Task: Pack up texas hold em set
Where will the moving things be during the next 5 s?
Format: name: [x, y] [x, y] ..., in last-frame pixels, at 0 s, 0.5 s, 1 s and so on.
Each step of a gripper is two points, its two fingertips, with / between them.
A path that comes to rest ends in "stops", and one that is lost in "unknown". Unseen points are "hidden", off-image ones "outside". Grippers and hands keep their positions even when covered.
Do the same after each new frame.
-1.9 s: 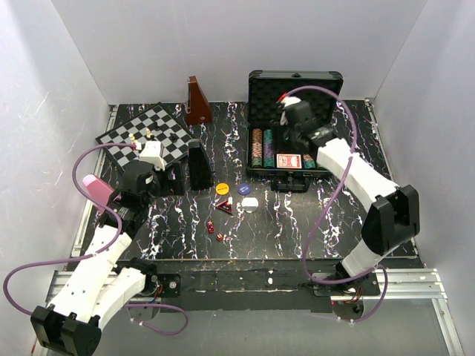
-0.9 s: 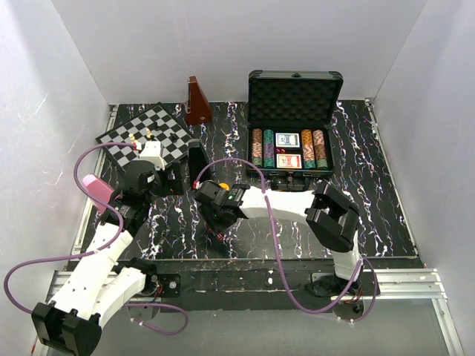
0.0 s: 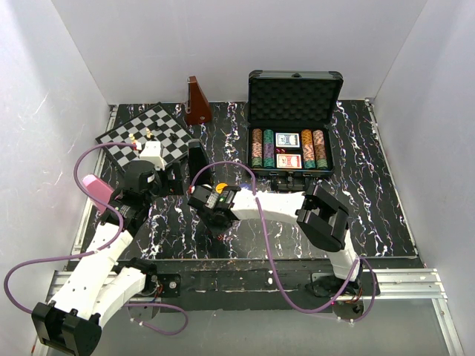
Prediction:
red die: [220, 237] [220, 237] [234, 217] [276, 167] [291, 148] stops
robot's right gripper: [215, 235]/[219, 233] [217, 237]/[220, 234] [226, 228]/[228, 226] [281, 160]/[283, 159] [289, 146]/[292, 146] [288, 148]/[291, 148] [287, 150]/[289, 150] [287, 150]/[289, 150] [286, 150]/[293, 150] [288, 143]/[294, 143] [286, 145]/[292, 146]

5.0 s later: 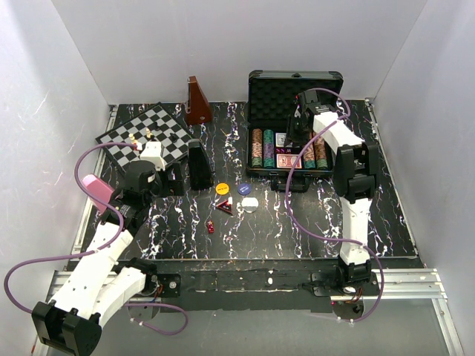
red die: [211, 230] [211, 230] [211, 230] [211, 230] [211, 230] [211, 230] [211, 230] [211, 230] [212, 231] [216, 230] [273, 181]
robot's right gripper: [285, 145]/[291, 146] [285, 149]/[291, 150] [282, 149]/[288, 151] [286, 151]/[292, 152] [287, 144]/[294, 145] [232, 200]/[238, 198] [208, 226]/[222, 222] [206, 227]/[214, 224] [209, 230]/[214, 228] [213, 229]/[215, 228] [252, 182]/[255, 182]

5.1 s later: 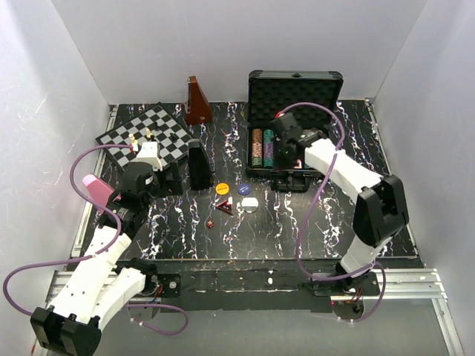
red die: [289, 167] [295, 149] [295, 145] [293, 149] [293, 150] [292, 151] [292, 151] [292, 151] [292, 151] [292, 151] hidden
robot's right gripper: [274, 169]/[277, 169] [293, 148]/[295, 149] [293, 145]/[295, 145] [293, 149]/[295, 149] [291, 151]/[293, 151] [291, 151]/[293, 151] [287, 151]/[295, 151] [285, 151]/[292, 151] [282, 150]/[298, 151] [285, 137]/[302, 138] [238, 181]/[251, 176]

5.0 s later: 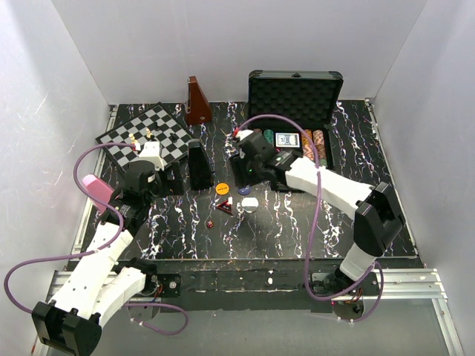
red die: [210, 224] hidden [210, 224] [210, 224] [210, 224] hidden hidden [300, 148] stops
robot's right gripper: [236, 184]/[249, 179] [208, 225]/[217, 219] [205, 222]/[211, 218] [206, 223]/[210, 220] [207, 223]/[210, 221] [214, 218]/[216, 216] [263, 159]/[266, 158] [294, 147]/[296, 146] stops

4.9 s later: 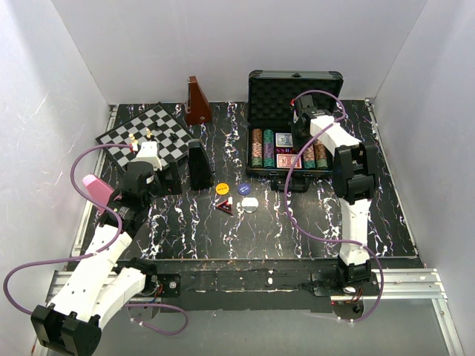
robot's left gripper: [151, 178]/[179, 177] [151, 178]/[179, 177] [151, 178]/[180, 177] [151, 178]/[180, 177] [151, 178]/[180, 177] [151, 178]/[180, 177] [151, 178]/[180, 177] [151, 178]/[180, 177] [152, 178]/[180, 177] [154, 164]/[183, 164] [156, 159]/[184, 160]
robot's right gripper: [296, 149]/[299, 149] [296, 149]/[298, 149] [295, 149]/[300, 148] [292, 148]/[299, 147] [292, 148]/[301, 148] [291, 148]/[300, 148] [288, 151]/[297, 151] [286, 151]/[299, 151] [288, 136]/[304, 135] [267, 152]/[283, 148] [235, 204]/[250, 199]

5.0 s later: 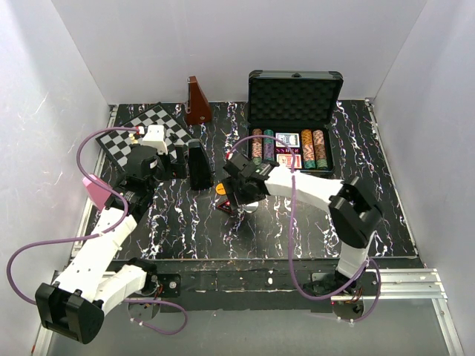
clear round dealer button: [250, 205] [250, 205] [250, 205] [250, 205] [251, 205] [253, 203] hidden [288, 139] [285, 138] stops
robot's right gripper: [234, 207]/[251, 201] [236, 207]/[254, 202] [238, 205]/[256, 201] [241, 206]/[259, 202] [243, 207]/[259, 203] [245, 206]/[257, 203] [269, 148]/[283, 147] [280, 142]/[292, 141] [276, 136]/[288, 135] [277, 141]/[289, 140] [277, 141]/[290, 139]

